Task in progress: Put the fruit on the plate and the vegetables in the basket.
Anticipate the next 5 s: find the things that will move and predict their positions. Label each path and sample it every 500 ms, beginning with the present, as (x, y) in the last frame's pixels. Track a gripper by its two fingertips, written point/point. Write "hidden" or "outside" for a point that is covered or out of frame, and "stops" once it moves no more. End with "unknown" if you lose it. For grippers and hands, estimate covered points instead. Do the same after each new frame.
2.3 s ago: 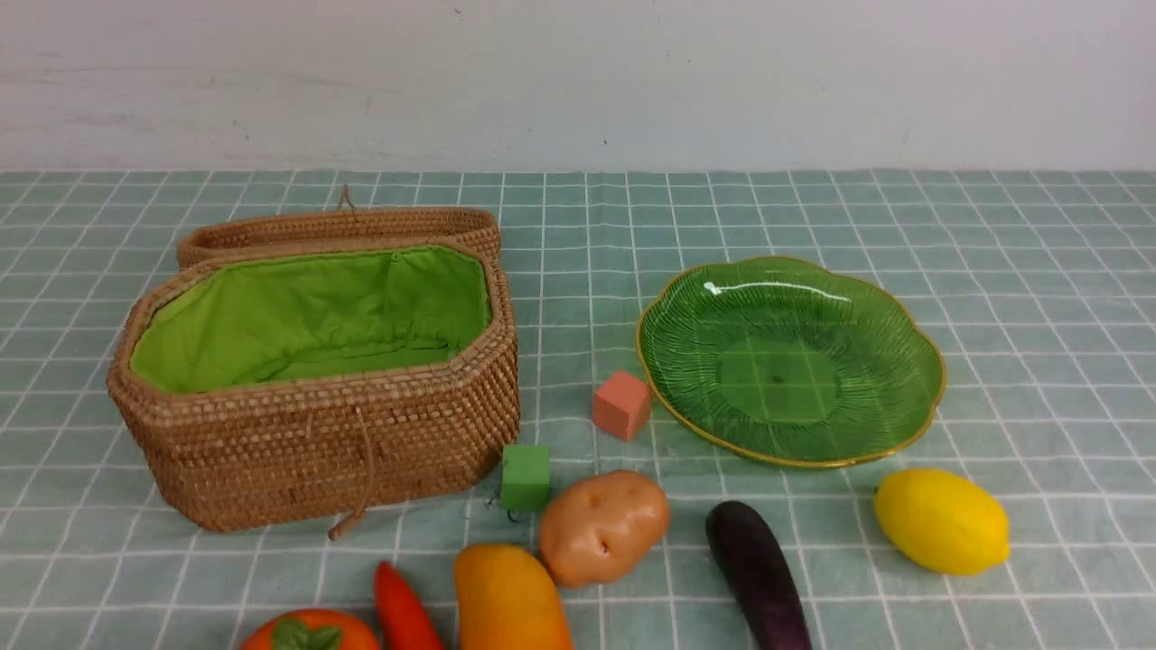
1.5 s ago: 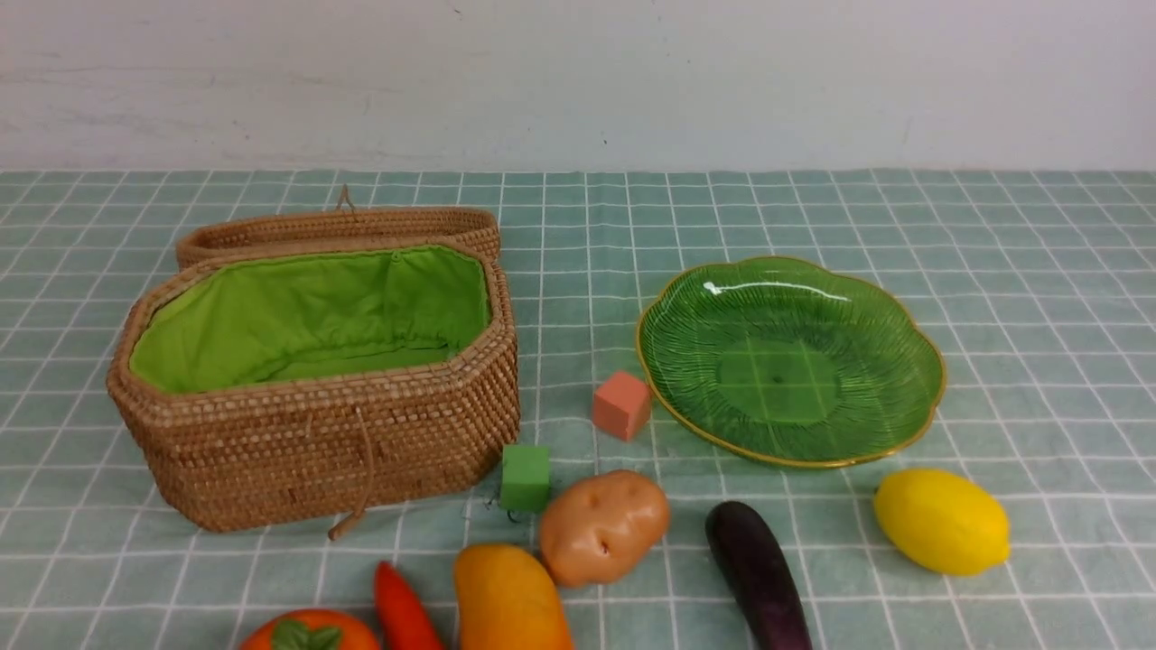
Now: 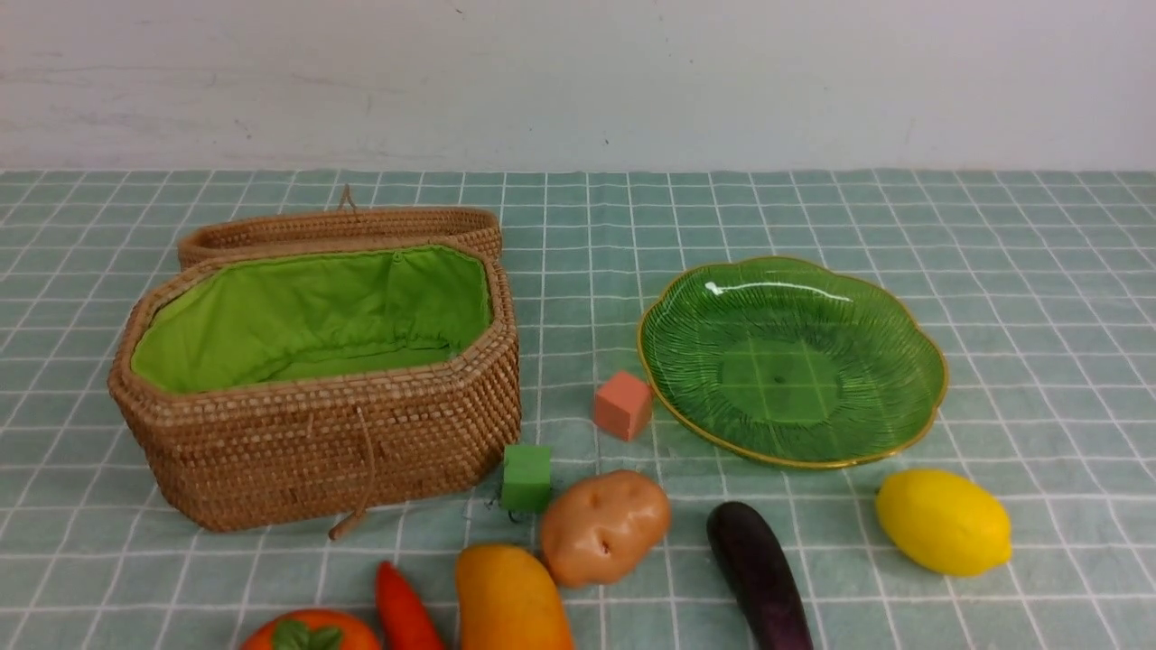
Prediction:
orange persimmon: (311, 645) (311, 645) (311, 645) (327, 644) (367, 520) (577, 324) (711, 310) (708, 363) stops
robot's left gripper: outside (14, 573)/(65, 544) outside/(285, 635) outside (275, 636)/(345, 612) (542, 247)/(598, 221) (710, 325)/(765, 320) (657, 356)/(738, 353) (441, 145)/(534, 147) outside outside

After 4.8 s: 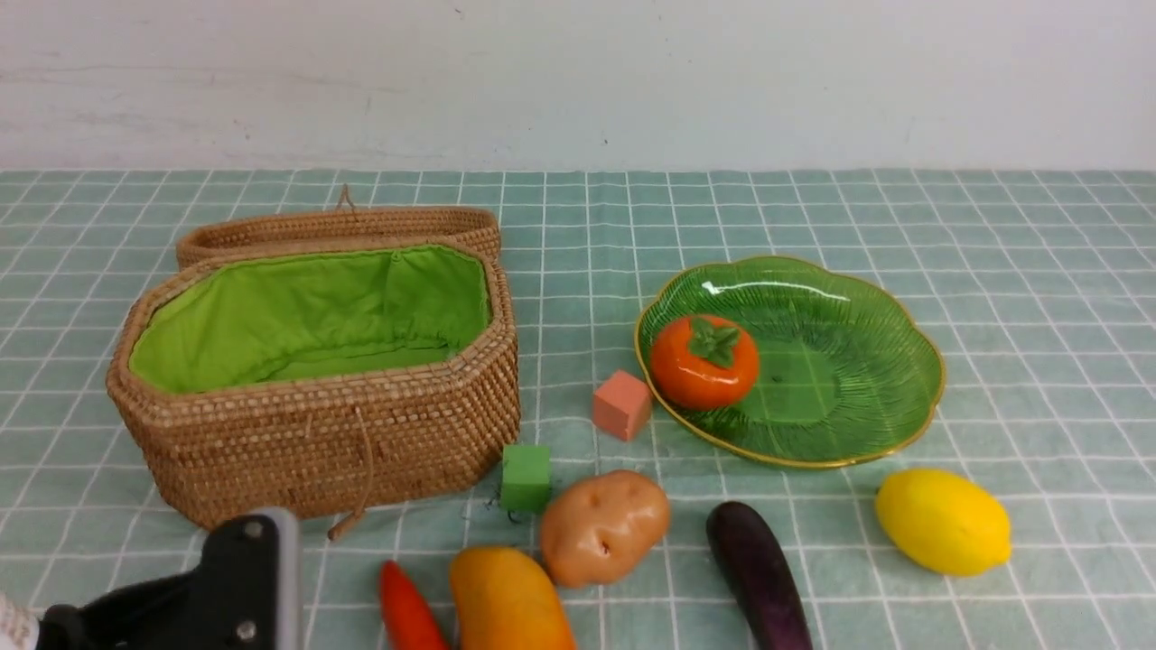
white radish with leaves: hidden hidden hidden hidden (280, 365) (271, 278) (302, 376) stops
red-orange carrot with leaves: (415, 628) (415, 628) (415, 628) (415, 628) (415, 628) (415, 628) (415, 628) (415, 628) (413, 629) (396, 634) (342, 624)
robot's left gripper: outside outside outside outside (252, 284)/(270, 384) (294, 232)/(315, 303) (233, 218)/(292, 307) (341, 584)/(414, 586) (346, 634)/(422, 597) outside/(428, 627) outside/(399, 644)

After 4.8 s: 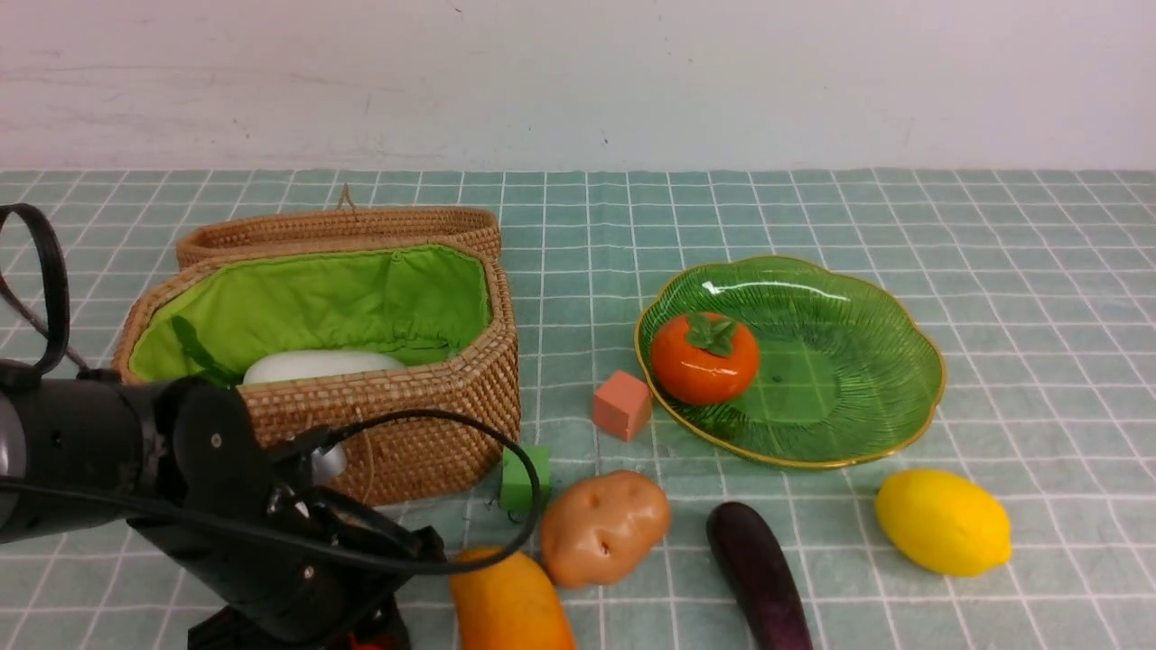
red-orange carrot with leaves: (376, 639) (291, 601) (271, 347) hidden hidden hidden hidden (331, 347) stops
orange mango: (511, 616) (511, 616) (511, 616) (511, 616) (511, 616) (511, 616) (488, 619) (556, 506) (652, 451) (747, 397) (815, 354)
robot's left gripper: outside (289, 515)/(335, 512) (294, 179)/(316, 214) (285, 214)/(345, 293) (404, 425)/(489, 445) (452, 626)/(558, 622) (444, 624)/(541, 631) (508, 462)/(617, 465) (740, 277)/(825, 283) (778, 344)/(870, 359) (710, 268)/(802, 296)

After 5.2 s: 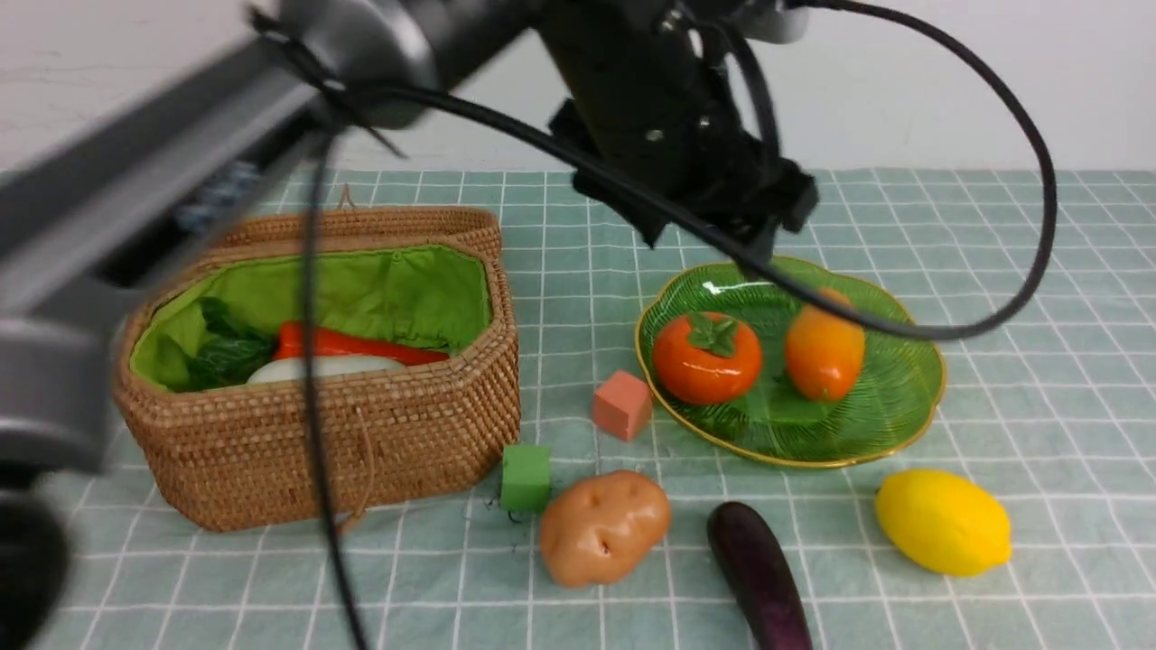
brown potato: (603, 527) (599, 526) (577, 496) (489, 306) (350, 171) (388, 307) (421, 367) stops
robot's left gripper: (657, 237)/(745, 278) (590, 443)/(655, 501) (581, 480)/(640, 534) (586, 321)/(653, 378) (314, 99)/(406, 151) (304, 191)/(405, 237) (58, 89)/(103, 90) outside outside outside outside

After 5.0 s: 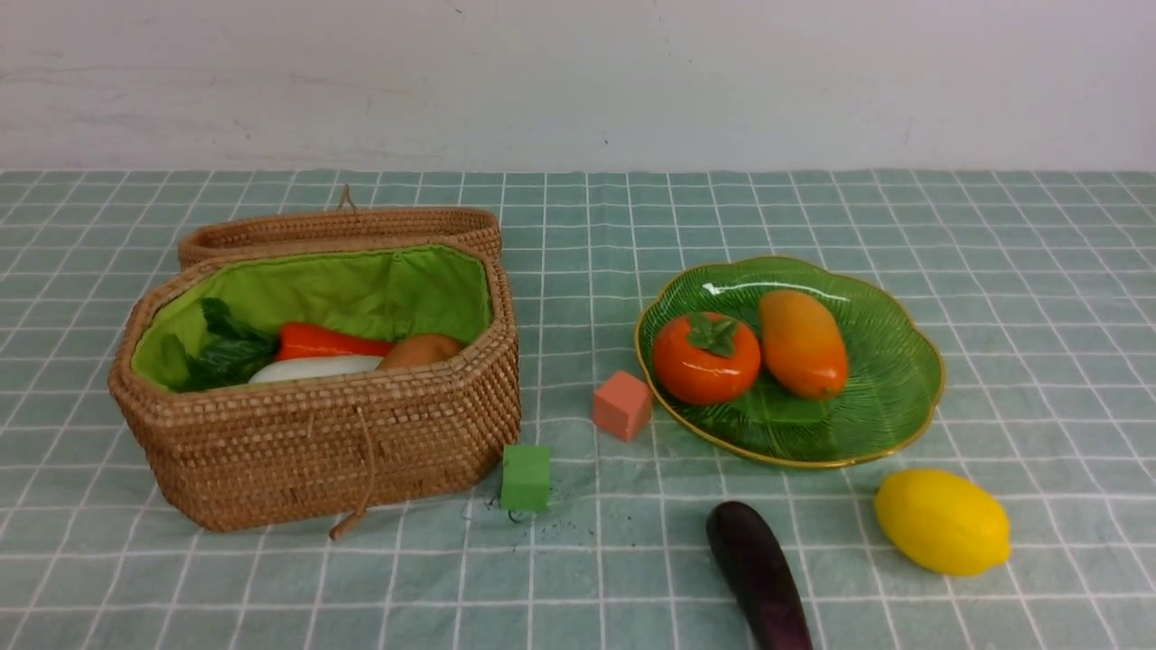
robot's right gripper: outside outside outside outside outside outside outside (1013, 461)/(1057, 448) (925, 523)/(973, 453) (931, 507)/(971, 443) (901, 532)/(941, 477)

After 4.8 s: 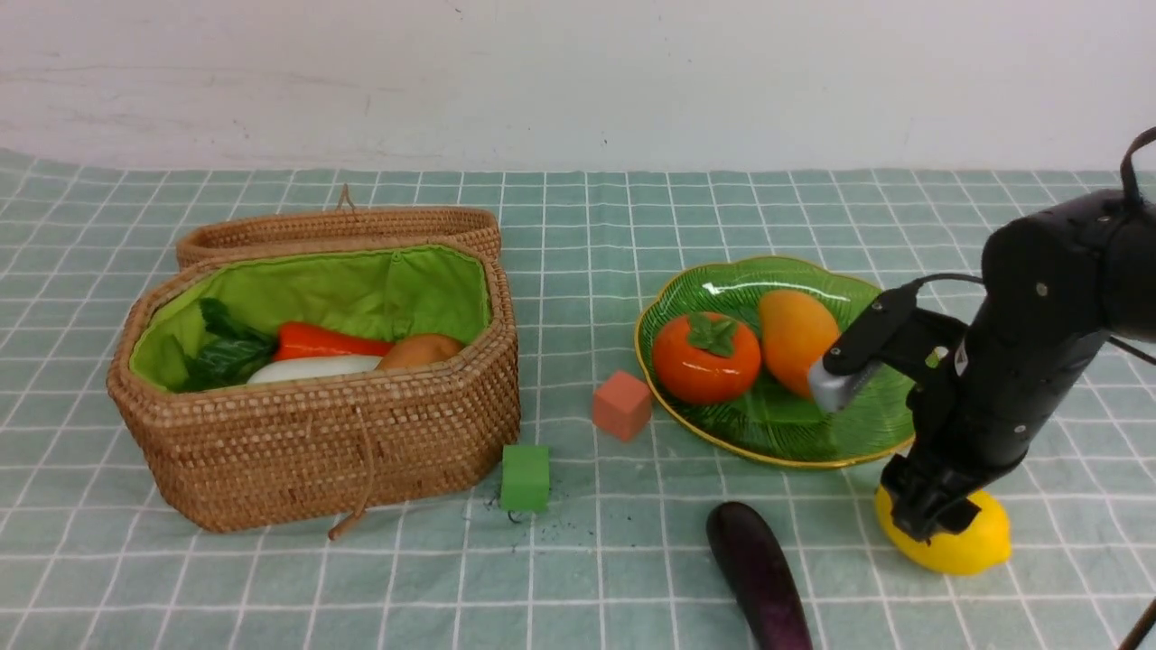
yellow lemon: (943, 522) (957, 547) (934, 487) (894, 336) (878, 367) (879, 379) stops
purple eggplant: (762, 587) (762, 587) (762, 587) (762, 587) (762, 587) (762, 587) (722, 528) (582, 270) (389, 187) (306, 278) (311, 330)
robot's right gripper: (908, 527)/(948, 467) (918, 552)/(956, 499) (889, 474)/(937, 428) (858, 310)/(924, 296) (858, 323)/(945, 308) (831, 472)/(905, 457) (721, 645)/(779, 612) (632, 429)/(673, 401) (321, 132)/(362, 108) (315, 287)/(379, 224) (590, 53)/(618, 9)

